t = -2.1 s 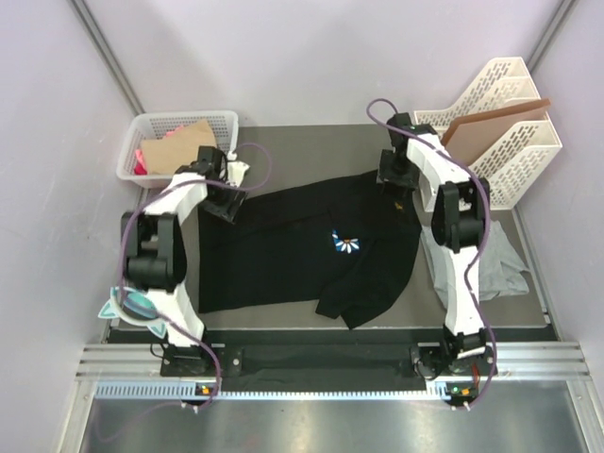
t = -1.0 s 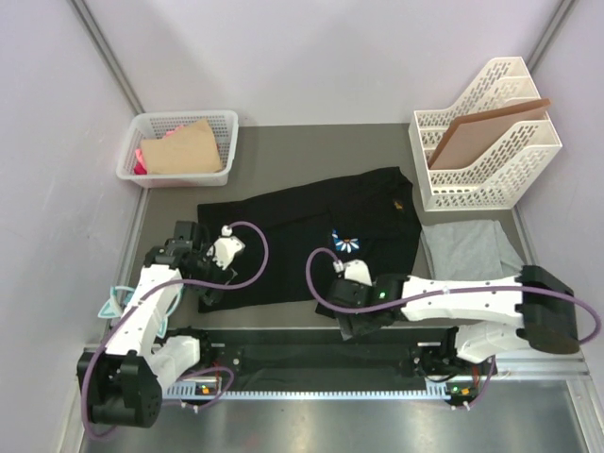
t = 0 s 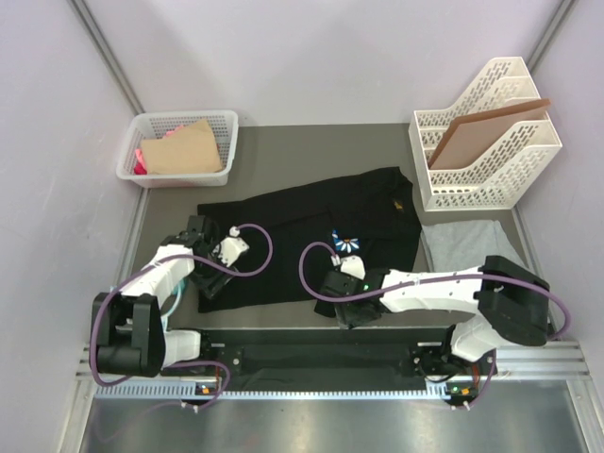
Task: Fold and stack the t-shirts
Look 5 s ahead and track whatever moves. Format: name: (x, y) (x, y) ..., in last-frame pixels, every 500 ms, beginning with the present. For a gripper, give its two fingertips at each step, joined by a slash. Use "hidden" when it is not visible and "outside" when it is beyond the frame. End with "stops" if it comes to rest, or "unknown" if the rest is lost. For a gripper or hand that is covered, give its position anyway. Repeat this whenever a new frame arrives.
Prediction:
robot's left gripper: (201, 279)/(215, 295) (197, 278)/(212, 295) (194, 284)/(209, 302) (206, 288)/(220, 312) (206, 296)/(213, 307) (208, 296)/(208, 296) (202, 296)/(203, 297) (197, 296)/(198, 299) (199, 272)/(200, 275) stops
robot's right gripper: (346, 320)/(364, 315) (358, 317)/(361, 316) (368, 302)/(369, 302) (368, 300)/(369, 300) (369, 298)/(370, 298) (379, 301)/(380, 301) (393, 316)/(393, 316) (400, 323)/(401, 323) (402, 279)/(403, 279) (383, 249)/(383, 249) (381, 219)/(382, 219)

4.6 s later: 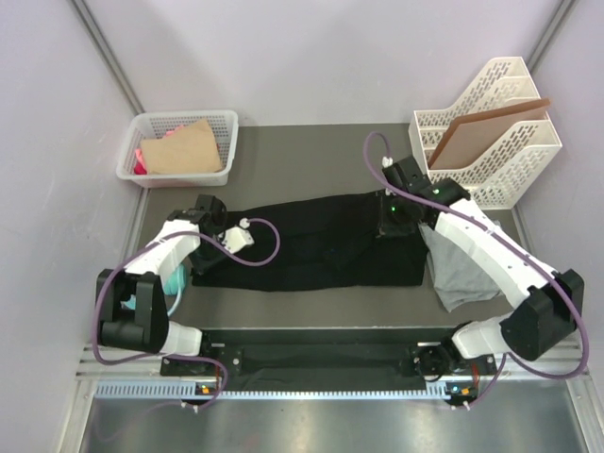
robot's left gripper: (200, 268)/(202, 272) (193, 269)/(195, 272) (192, 251)/(198, 260) (194, 254)/(202, 263) (198, 262)/(207, 270) (202, 260)/(210, 268) (208, 243)/(217, 249) (207, 250)/(215, 256) (203, 256)/(212, 262) (201, 250)/(210, 257) (201, 259)/(210, 266)
robot's right gripper: (380, 234)/(381, 234) (379, 214)/(380, 214) (380, 209)/(381, 209) (372, 196)/(373, 196) (365, 183)/(389, 184) (351, 217)/(360, 217) (342, 223)/(346, 223) (331, 200)/(335, 200) (346, 198)/(364, 197) (358, 203)/(367, 203) (358, 181)/(367, 181)

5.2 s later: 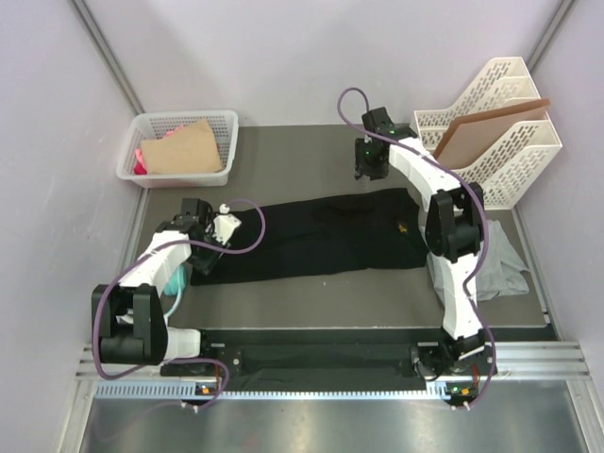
black t-shirt with daisy print: (313, 237) (313, 237) (313, 237) (313, 237) (313, 237) (313, 237) (313, 237) (313, 237) (313, 237) (301, 239) (298, 238)
robot's left gripper: (201, 264)/(210, 271) (203, 264)/(212, 271) (204, 261)/(213, 267) (203, 260)/(212, 266) (205, 240)/(215, 246) (207, 248)/(217, 252) (199, 242)/(209, 242) (192, 254)/(202, 253) (201, 252)/(202, 252) (191, 253)/(191, 253) (186, 231)/(186, 231)
robot's right gripper: (357, 178)/(370, 179) (363, 204)/(370, 204) (357, 216)/(362, 216) (351, 196)/(356, 196) (367, 191)/(389, 192) (377, 235)/(395, 237) (370, 232)/(387, 235) (368, 232)/(386, 234) (365, 234)/(382, 235) stops

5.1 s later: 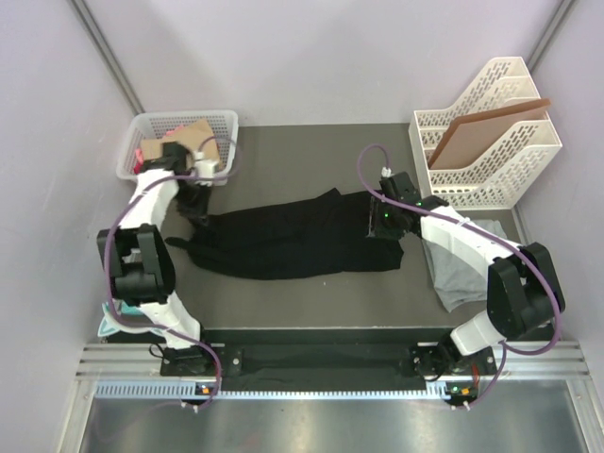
black t-shirt with daisy print: (298, 237) (310, 236) (318, 235) (318, 236) (318, 236) (318, 236) (317, 238) stops
robot's left gripper: (206, 224)/(206, 224) (261, 223)/(261, 223) (289, 231)/(296, 235) (247, 225)/(260, 229) (254, 220)/(267, 225) (261, 223)/(264, 224) (275, 233)/(276, 234) (285, 287)/(289, 291) (268, 226)/(274, 230) (286, 220)/(293, 224) (290, 209)/(305, 216)

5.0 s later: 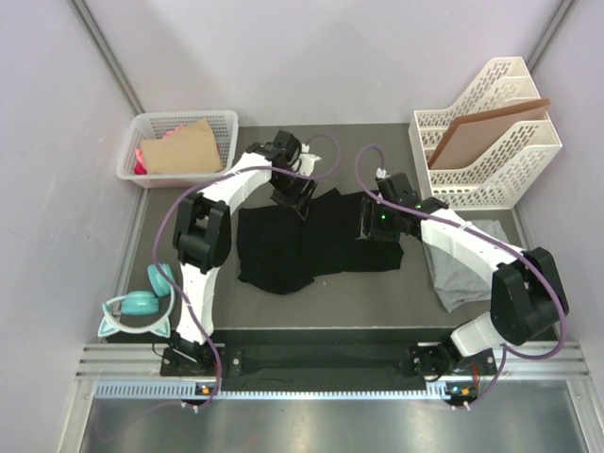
black t-shirt with daisy print: (316, 241) (316, 240) (316, 239) (316, 239) (316, 239) (316, 239) (319, 238) (291, 237) (275, 233) (288, 229) (301, 229)
robot's left gripper: (291, 210)/(305, 217) (295, 222)/(298, 224) (295, 202)/(295, 202) (285, 198)/(306, 208) (232, 199)/(259, 207) (245, 249)/(268, 249) (264, 249)/(264, 249) (222, 236)/(222, 236) (209, 213)/(210, 213) (264, 202)/(264, 202) (321, 222)/(321, 222)
robot's right gripper: (357, 236)/(374, 237) (358, 236)/(374, 238) (359, 236)/(374, 238) (347, 244)/(366, 244) (316, 253)/(334, 250) (277, 240)/(293, 240) (297, 238)/(313, 241) (310, 219)/(327, 221) (315, 232)/(333, 233) (323, 238)/(341, 240) (335, 244)/(353, 245)

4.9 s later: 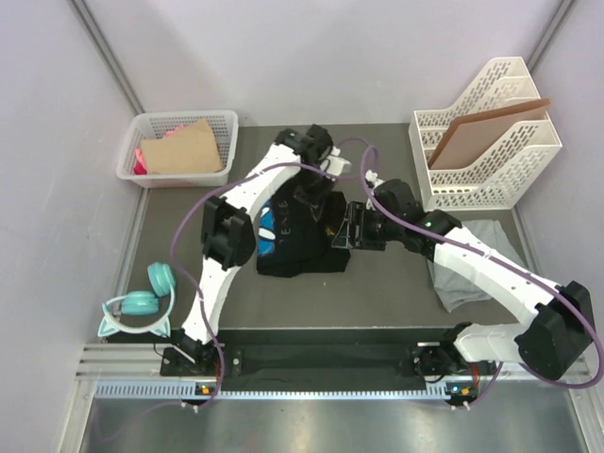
black t-shirt with daisy print: (301, 229) (305, 230) (308, 230) (308, 230) (308, 230) (308, 230) (308, 232) (307, 237) (350, 227) (405, 224) (433, 239)
robot's left gripper: (316, 219)/(316, 219) (326, 213)/(341, 221) (279, 190)/(303, 197) (288, 233)/(309, 242) (309, 229)/(329, 239) (322, 232)/(342, 242) (325, 236)/(345, 245) (321, 234)/(341, 245) (220, 180)/(244, 187) (219, 202)/(242, 209) (216, 203)/(240, 210)
robot's right gripper: (334, 243)/(352, 244) (337, 249)/(356, 250) (348, 234)/(369, 241) (336, 218)/(353, 228) (336, 210)/(350, 222) (332, 209)/(345, 220) (324, 211)/(333, 220) (315, 224)/(316, 224) (354, 207)/(355, 208) (416, 201)/(417, 202) (435, 219)/(436, 220)

